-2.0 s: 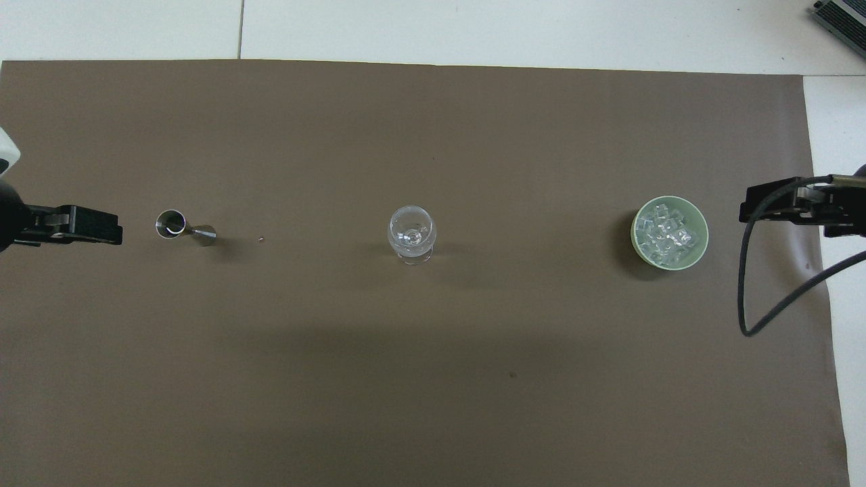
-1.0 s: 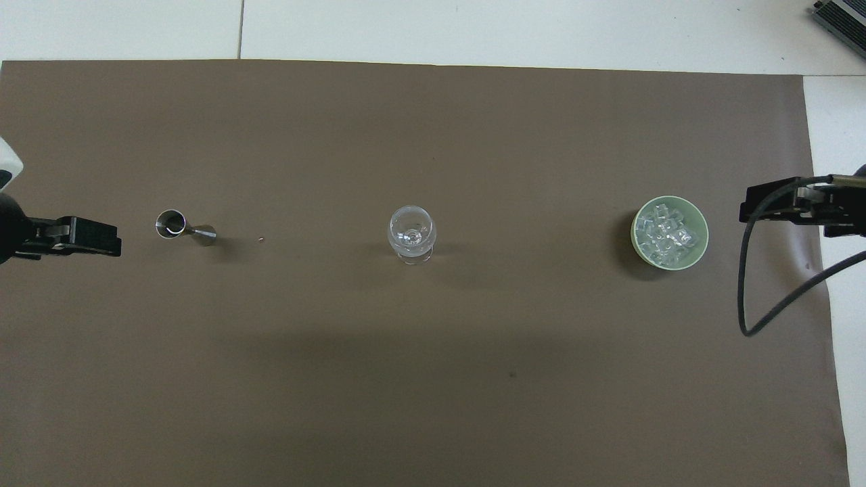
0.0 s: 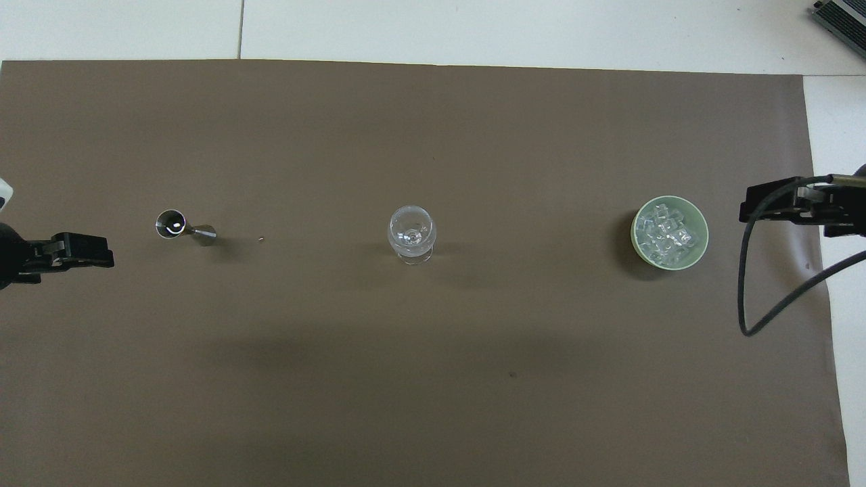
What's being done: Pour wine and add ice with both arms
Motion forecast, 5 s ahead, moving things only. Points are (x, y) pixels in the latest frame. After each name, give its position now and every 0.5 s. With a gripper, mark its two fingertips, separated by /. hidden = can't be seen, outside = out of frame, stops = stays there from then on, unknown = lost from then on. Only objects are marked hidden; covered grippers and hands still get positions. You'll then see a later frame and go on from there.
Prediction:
robot's left gripper: (107, 258)/(39, 275) (122, 259)/(71, 296) (126, 243)/(98, 297) (106, 237)/(95, 295) (122, 235)/(128, 290) (123, 235)/(145, 282) (131, 234)/(163, 273) (152, 236)/(186, 272) (164, 231)/(201, 263) (171, 229)/(209, 259) (176, 222)/(214, 252)

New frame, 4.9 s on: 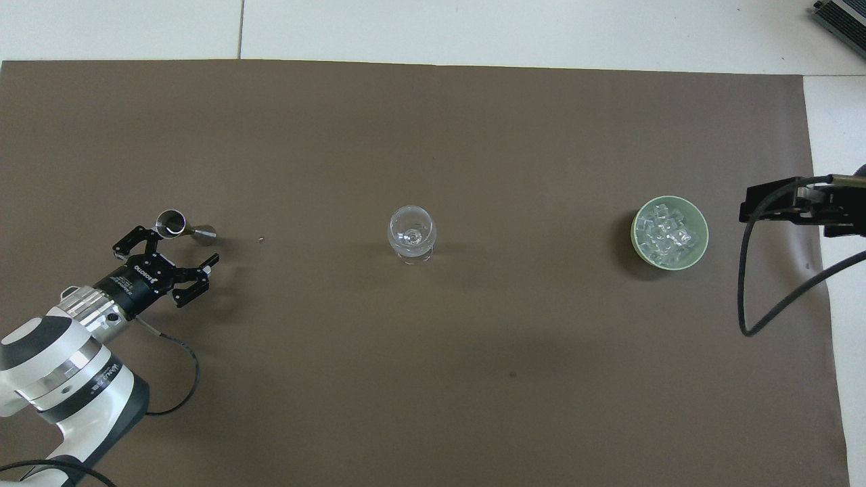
steel jigger: (185, 227) (185, 227) (185, 227) (185, 227) (185, 227) (185, 227) (185, 226) (190, 221) (212, 204) (254, 191) (292, 188)
robot's left gripper: (176, 223)/(214, 253) (181, 222)/(211, 245) (181, 222)/(209, 242) (182, 220)/(207, 237) (180, 216)/(204, 232) (185, 218)/(200, 228) (189, 221)/(198, 227) (187, 216)/(197, 222) (214, 199)/(224, 206) (253, 186)/(264, 192) (291, 184)/(303, 191)

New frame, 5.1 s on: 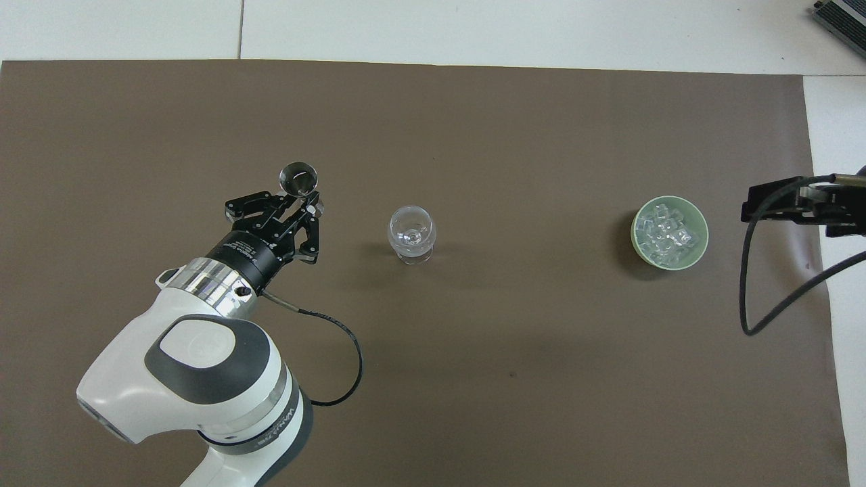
steel jigger: (302, 188) (340, 179) (363, 184) (380, 192) (386, 202) (387, 207) (386, 209) (385, 209) (381, 205) stops
robot's left gripper: (301, 185)/(313, 192) (335, 179)/(347, 186) (354, 177)/(365, 186) (368, 184)/(378, 194) (374, 192)/(383, 203) (377, 196)/(385, 207) (377, 196)/(383, 208) (377, 196)/(383, 207) (372, 187)/(378, 198) stops
robot's right gripper: (830, 225)/(749, 212) (829, 225)/(748, 212) (824, 229)/(744, 217) (821, 234)/(742, 221) (821, 235)/(742, 222) (818, 235)/(740, 223) stops

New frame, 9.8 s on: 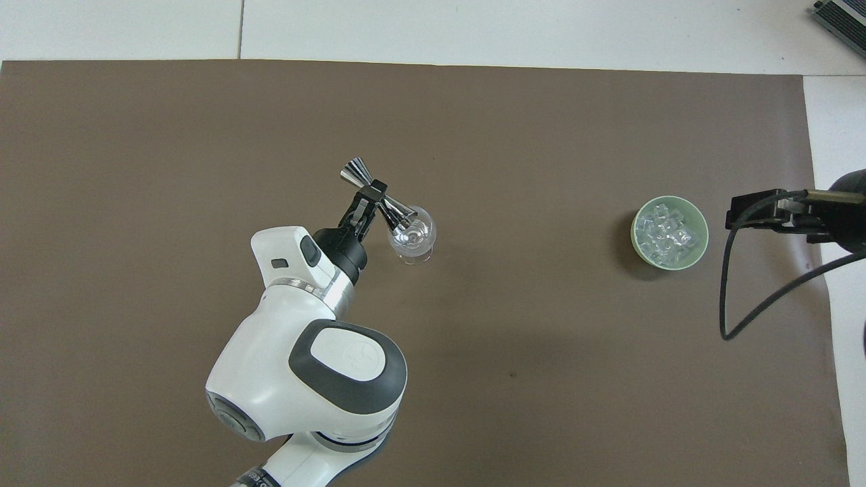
steel jigger: (377, 193) (379, 194) (381, 196) (376, 194) (363, 181) (352, 171) (342, 170) (336, 169) (334, 165) (324, 159) (307, 153)
robot's left gripper: (379, 182)/(375, 191) (380, 182)/(375, 190) (381, 181)/(376, 190) (380, 186)/(378, 196) (357, 166)/(356, 176) (347, 151)/(347, 163) (339, 153)/(340, 164) (334, 153)/(337, 165) (328, 149)/(334, 162) (313, 142)/(322, 155) (294, 134)/(304, 146)
robot's right gripper: (810, 232)/(733, 220) (810, 232)/(733, 220) (810, 232)/(733, 220) (812, 219)/(735, 206) (819, 201)/(744, 194) (787, 208)/(721, 205) (756, 225)/(697, 225) (726, 226)/(675, 227) (710, 238)/(669, 241) (702, 240)/(664, 243) (704, 242)/(673, 244)

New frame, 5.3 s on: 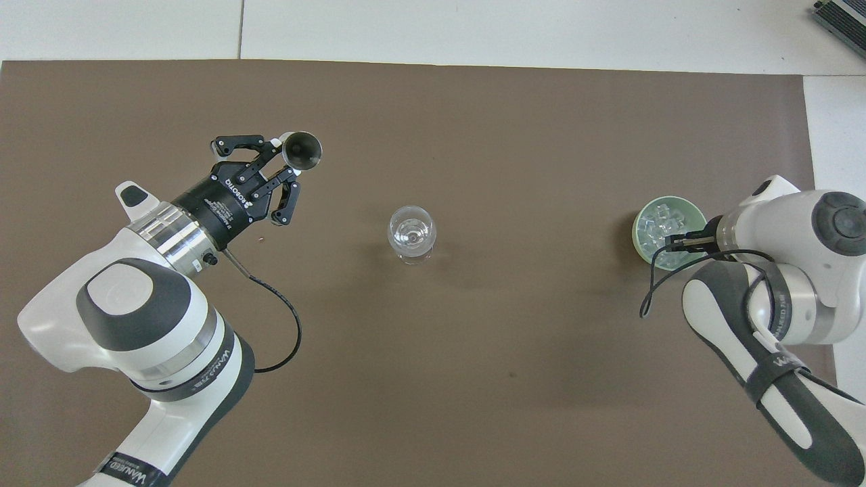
steel jigger: (300, 152) (298, 152) (284, 147) (265, 150) (241, 155) (219, 164) (194, 190) (170, 220) (180, 229) (190, 231) (195, 233)
ice cube: (673, 216) (673, 216) (673, 216) (673, 216) (673, 216) (671, 216) (670, 215) (668, 211) (647, 208) (578, 207) (467, 210)
robot's left gripper: (294, 135)/(303, 147) (294, 135)/(303, 148) (285, 132)/(294, 145) (267, 135)/(276, 149) (243, 143)/(252, 156) (228, 159)/(236, 170) (198, 187)/(206, 196) (171, 219)/(179, 226) (187, 225)/(194, 231) (196, 226)/(203, 233) (200, 227)/(207, 234)
robot's right gripper: (704, 242)/(673, 244) (688, 242)/(687, 243) (694, 238)/(688, 239) (705, 220)/(683, 219) (698, 222)/(676, 215) (696, 223)/(672, 215) (691, 221)/(674, 215) (692, 211)/(676, 205) (674, 207)/(654, 202) (594, 203)/(575, 196) (473, 210)/(457, 197)

